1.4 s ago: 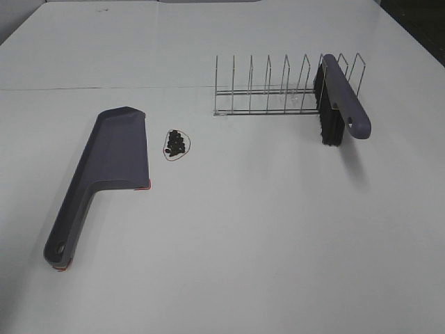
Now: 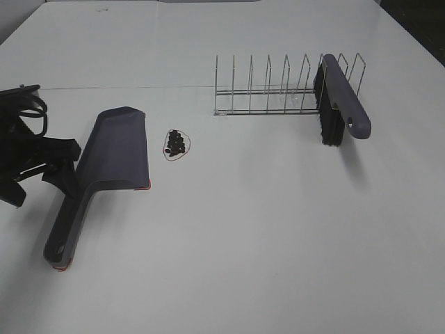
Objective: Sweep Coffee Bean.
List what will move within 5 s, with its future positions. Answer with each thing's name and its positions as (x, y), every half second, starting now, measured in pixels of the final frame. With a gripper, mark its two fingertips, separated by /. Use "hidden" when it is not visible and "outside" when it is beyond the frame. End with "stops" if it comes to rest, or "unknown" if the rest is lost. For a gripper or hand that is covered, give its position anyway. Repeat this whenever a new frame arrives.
grey dustpan: (103, 170) (103, 170) (103, 170) (100, 174) (90, 165) (77, 145) stops
left gripper: (21, 205)/(76, 197) (39, 218)/(92, 212) (56, 221)/(105, 218) (54, 225)/(88, 225) (44, 217)/(69, 219) (27, 199)/(54, 200) stops
right gripper: outside outside outside outside outside outside outside outside outside (358, 25)/(409, 21) (341, 52)/(386, 48)

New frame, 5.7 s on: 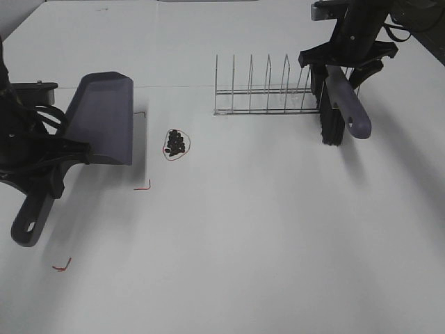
grey dustpan: (80, 142) (80, 142) (80, 142) (79, 145) (76, 159) (82, 172) (94, 177) (106, 182) (111, 184) stops
grey brush with black bristles: (339, 101) (348, 99) (350, 95) (364, 33) (377, 25) (383, 75) (334, 101) (284, 126) (238, 145) (194, 152) (180, 135)
dark coffee beans: (175, 143) (175, 143) (175, 143) (175, 143) (175, 143) (175, 143) (175, 143) (175, 143) (167, 146) (136, 157) (116, 161)
left gripper: (30, 196)/(57, 198) (30, 196)/(57, 198) (30, 196)/(57, 198) (27, 198)/(55, 200) (22, 209)/(50, 211) (27, 220)/(55, 222) (40, 225)/(67, 228) (54, 230)/(79, 233) (60, 232)/(84, 236) stops
right gripper: (317, 90)/(353, 88) (333, 97)/(354, 94) (335, 91)/(357, 88) (348, 26)/(373, 23) (358, 16)/(385, 15) (363, 71)/(390, 65) (312, 99)/(336, 93) (260, 127)/(282, 120) (214, 146)/(234, 139) (170, 153)/(193, 145) (154, 135)/(177, 127)

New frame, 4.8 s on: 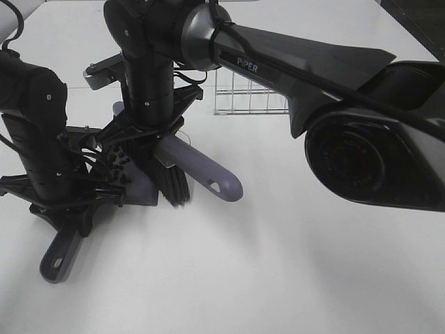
grey dustpan: (111, 184) (111, 184) (111, 184) (111, 184) (111, 184) (111, 184) (113, 178) (115, 172) (115, 173) (114, 175) (113, 177)
grey brush with black bristles: (168, 156) (202, 102) (255, 120) (260, 118) (308, 76) (386, 98) (387, 117) (376, 119) (368, 111) (364, 103) (358, 101)
dark coffee beans: (117, 163) (116, 161) (116, 161) (116, 161) (116, 161) (116, 161) (118, 157) (120, 151) (120, 152) (120, 154) (119, 156)
left gripper: (60, 232)/(85, 236) (60, 232)/(85, 236) (60, 232)/(85, 236) (60, 232)/(85, 236) (60, 232)/(85, 236) (60, 232)/(85, 236) (61, 225)/(86, 230) (63, 220)/(89, 223) (63, 220)/(88, 223) (61, 221)/(86, 225) (59, 222)/(85, 227)
right gripper: (144, 157)/(168, 148) (174, 101)/(196, 93) (227, 118)/(249, 112) (235, 119)/(256, 112) (282, 75)/(306, 69) (362, 97)/(387, 92) (363, 117)/(388, 111) (352, 119)/(376, 113) (347, 110)/(370, 106) (344, 102)/(366, 98) (337, 97)/(366, 93)

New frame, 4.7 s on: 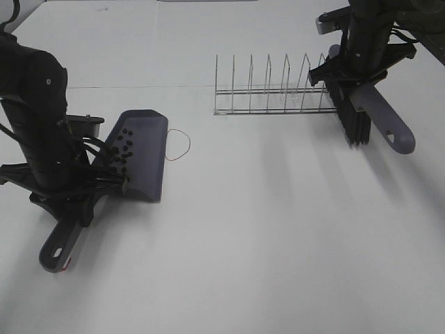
grey dustpan: (113, 176) (112, 177) (111, 178) (119, 176) (136, 172) (138, 178) (138, 186) stops
grey brush with black bristles: (362, 101) (355, 101) (349, 101) stops
dark coffee beans: (120, 155) (119, 157) (119, 158) (126, 156) (142, 151) (144, 158) (144, 168) stops
left gripper: (60, 222)/(86, 226) (59, 223)/(85, 227) (58, 223)/(84, 228) (67, 222)/(93, 227) (85, 221)/(111, 224) (79, 212)/(114, 215) (53, 175)/(101, 180) (17, 144)/(43, 153) outside outside outside
right gripper: (343, 99)/(365, 95) (335, 96)/(367, 92) (329, 90)/(370, 85) (339, 71)/(386, 60) (345, 63)/(395, 51) (341, 57)/(391, 47) (353, 41)/(407, 31) outside outside outside outside

